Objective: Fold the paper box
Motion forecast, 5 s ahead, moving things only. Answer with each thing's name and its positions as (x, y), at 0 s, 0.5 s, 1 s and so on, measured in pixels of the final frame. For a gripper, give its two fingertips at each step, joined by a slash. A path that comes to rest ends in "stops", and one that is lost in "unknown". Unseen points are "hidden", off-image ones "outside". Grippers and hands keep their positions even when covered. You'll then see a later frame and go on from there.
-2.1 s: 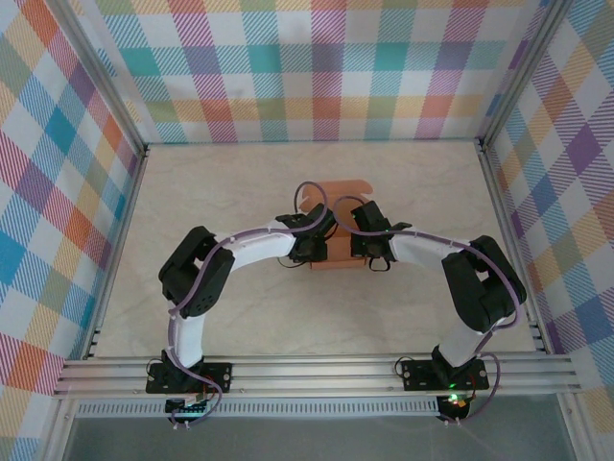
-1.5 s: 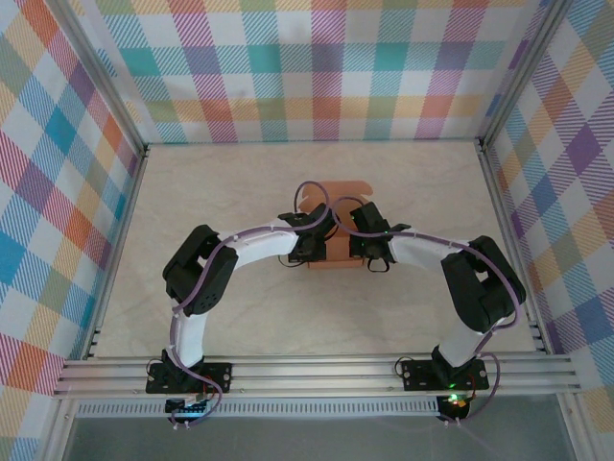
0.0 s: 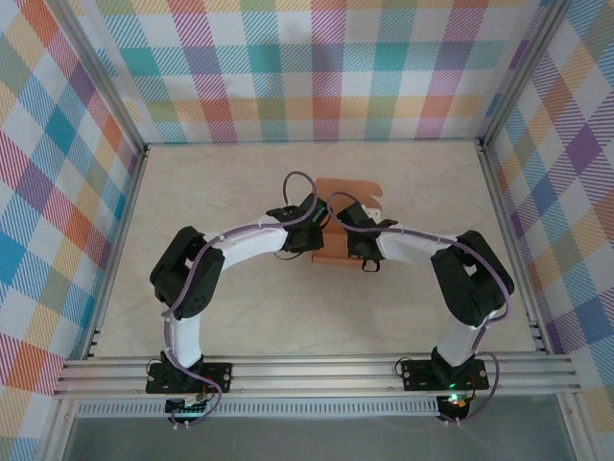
robot's left gripper: (302, 242)/(314, 240) (310, 247)/(313, 247) (307, 247)/(314, 246) (303, 239)/(317, 236) (301, 237)/(311, 235) (305, 240)/(313, 238) (304, 242)/(313, 240) (300, 241)/(308, 239) (300, 240)/(309, 238) (290, 239)/(302, 236) (273, 221)/(292, 218)
robot's right gripper: (365, 246)/(366, 246) (363, 248)/(364, 248) (354, 249)/(368, 250) (350, 245)/(373, 247) (355, 244)/(370, 246) (362, 244)/(362, 244) (365, 241)/(367, 241) (360, 234)/(378, 234) (362, 243)/(367, 243) (356, 240)/(376, 239) (353, 221)/(376, 215)

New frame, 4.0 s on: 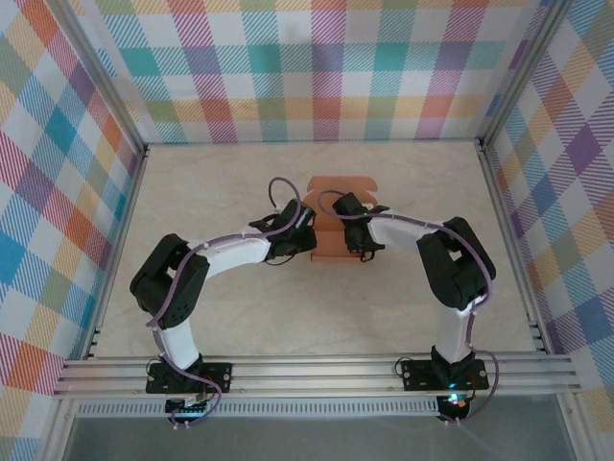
robot's left gripper: (300, 240)/(309, 238) (291, 239)/(302, 236) (273, 221)/(292, 218) (284, 180)/(311, 191) (301, 192)/(319, 209) (304, 192)/(316, 202) (304, 195)/(315, 204) (301, 193)/(313, 202) (301, 194)/(313, 203) (301, 193)/(313, 201) (300, 196)/(308, 203)
robot's right gripper: (362, 243)/(368, 242) (356, 240)/(376, 239) (353, 221)/(376, 216) (362, 198)/(379, 189) (362, 199)/(368, 195) (364, 203)/(371, 196) (364, 203)/(371, 196) (368, 203)/(375, 197) (370, 206)/(375, 202) (369, 207)/(370, 207) (365, 207)/(365, 207)

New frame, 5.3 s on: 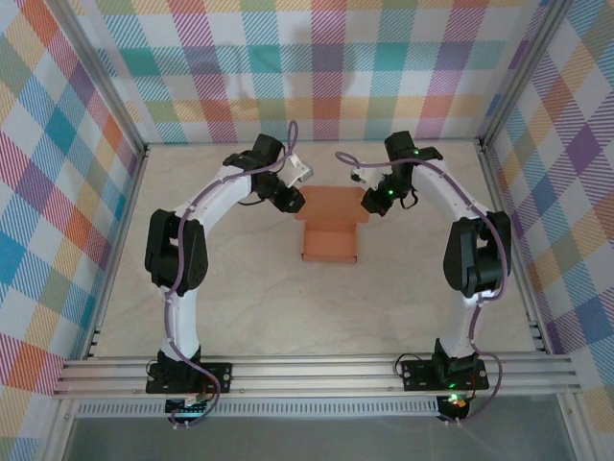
robot's left gripper: (296, 201)/(301, 205) (300, 204)/(300, 204) (300, 202)/(300, 202) (300, 202)/(300, 202) (301, 202)/(301, 202) (300, 206)/(300, 206) (301, 209)/(301, 209) (301, 208)/(301, 208) (304, 205)/(304, 205) (316, 206)/(316, 206) (314, 199)/(314, 199)
robot's right gripper: (365, 207)/(365, 207) (364, 207)/(365, 206) (366, 202)/(369, 198) (367, 204)/(368, 203) (364, 206)/(371, 197) (369, 201)/(379, 190) (363, 204)/(368, 197) (366, 204)/(366, 204) (366, 204)/(366, 204) (370, 213)/(370, 212) (366, 198)/(366, 198)

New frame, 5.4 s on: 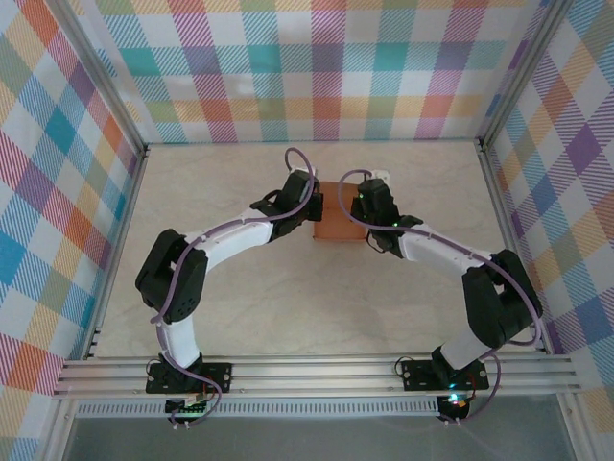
orange paper box: (340, 212) (338, 217) (337, 220) (338, 222) (339, 223) (339, 229) (344, 234) stops
robot's left gripper: (314, 200)/(314, 200) (315, 206)/(315, 206) (315, 206)/(315, 206) (316, 208)/(316, 208) (314, 217)/(314, 217) (312, 222)/(312, 222) (319, 225)/(319, 225) (319, 225)/(319, 225) (319, 225)/(319, 225) (316, 232)/(317, 232) (302, 240)/(324, 247)
robot's right gripper: (364, 198)/(364, 198) (363, 208)/(363, 208) (361, 209)/(362, 209) (362, 211)/(363, 211) (360, 216)/(360, 216) (358, 221)/(359, 221) (342, 240)/(366, 234) (360, 249)/(386, 241) (364, 198)/(394, 196) (347, 220)/(373, 223) (347, 228)/(371, 233)

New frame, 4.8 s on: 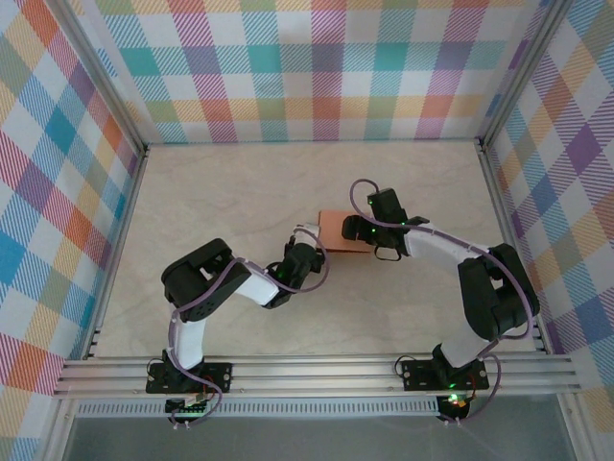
orange paper box: (345, 231) (341, 237) (342, 240) (341, 240) (341, 240) (340, 240) (342, 242) (343, 244) (343, 245) (346, 247) (348, 247)
robot's left gripper: (306, 237)/(322, 242) (302, 242)/(330, 254) (312, 249)/(339, 262) (321, 254)/(345, 266) (320, 266)/(344, 281) (301, 271)/(326, 284) (300, 237)/(325, 232) (299, 253)/(316, 248) (299, 257)/(315, 251) (301, 254)/(316, 249) (303, 251)/(317, 245)
robot's right gripper: (348, 229)/(373, 233) (347, 228)/(372, 234) (347, 230)/(372, 235) (349, 229)/(373, 235) (348, 228)/(372, 234) (346, 228)/(371, 234) (345, 224)/(373, 226) (354, 228)/(376, 230) (359, 229)/(390, 229) (359, 239)/(383, 237) (357, 238)/(378, 238)

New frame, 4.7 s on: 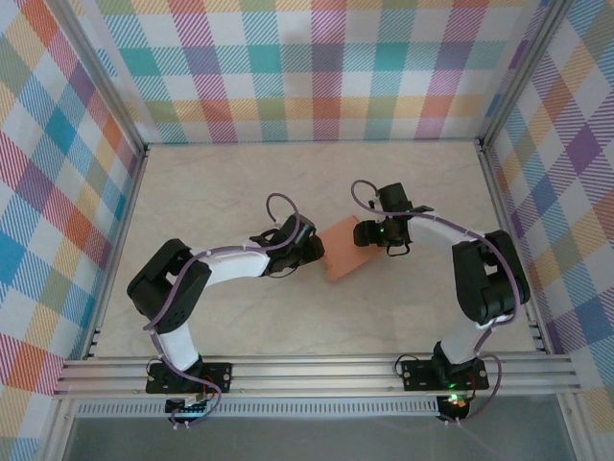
orange paper box: (347, 248) (349, 247) (349, 246) (350, 246) (352, 246) (347, 243) (347, 242) (347, 238) (347, 229) (349, 222) (351, 218)
robot's left gripper: (302, 253)/(316, 248) (290, 253)/(316, 245) (290, 235)/(314, 226) (302, 250)/(319, 243) (308, 246)/(319, 242) (304, 248)/(315, 244) (302, 249)/(314, 244) (289, 247)/(314, 240) (269, 218)/(301, 228) (272, 216)/(294, 244) (299, 223)/(310, 249)
robot's right gripper: (358, 239)/(379, 239) (356, 234)/(381, 235) (361, 226)/(385, 231) (359, 230)/(379, 239) (360, 234)/(378, 244) (359, 232)/(372, 244) (357, 230)/(363, 237) (357, 230)/(362, 237) (361, 223)/(365, 231) (366, 209)/(369, 217) (367, 206)/(368, 215)

